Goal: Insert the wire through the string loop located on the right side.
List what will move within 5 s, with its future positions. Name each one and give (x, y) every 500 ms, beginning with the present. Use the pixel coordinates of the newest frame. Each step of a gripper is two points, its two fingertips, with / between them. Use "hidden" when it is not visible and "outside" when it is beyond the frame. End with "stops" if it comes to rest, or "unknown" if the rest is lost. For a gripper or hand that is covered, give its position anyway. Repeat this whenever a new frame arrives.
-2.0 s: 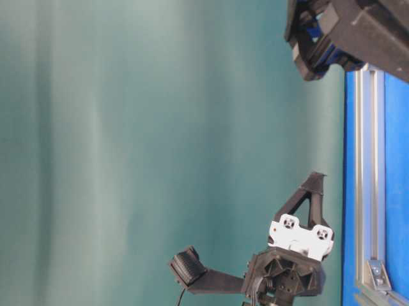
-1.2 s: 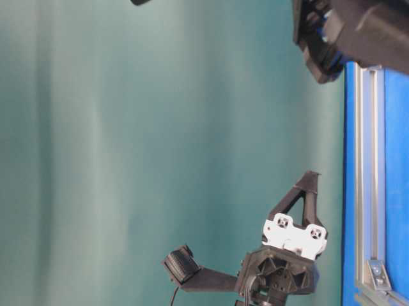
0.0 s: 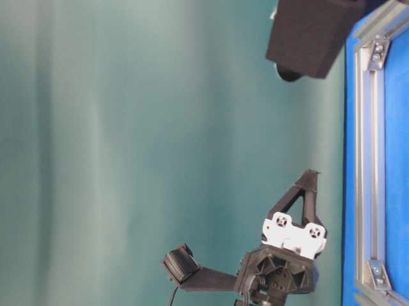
left gripper: (316, 170)/(313, 170) (316, 170)/(313, 170) (316, 170)/(313, 170) (316, 170)/(313, 170) (316, 170)/(314, 170) (316, 170)/(314, 169) (317, 170)/(314, 169) (313, 169)/(311, 168) (309, 167)/(307, 167) stops

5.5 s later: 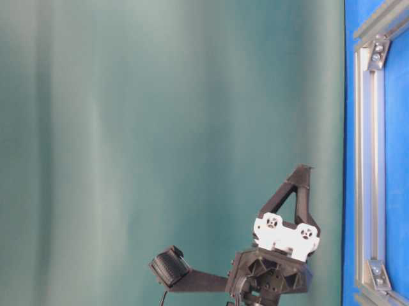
left gripper: (308, 166)/(305, 165) (308, 165)/(306, 164) (309, 165)/(306, 164) (309, 165)/(306, 164) (309, 164)/(306, 164) (323, 162)/(320, 161) (370, 143)/(366, 143) (378, 91)/(374, 91) (386, 39)/(382, 39) outside outside

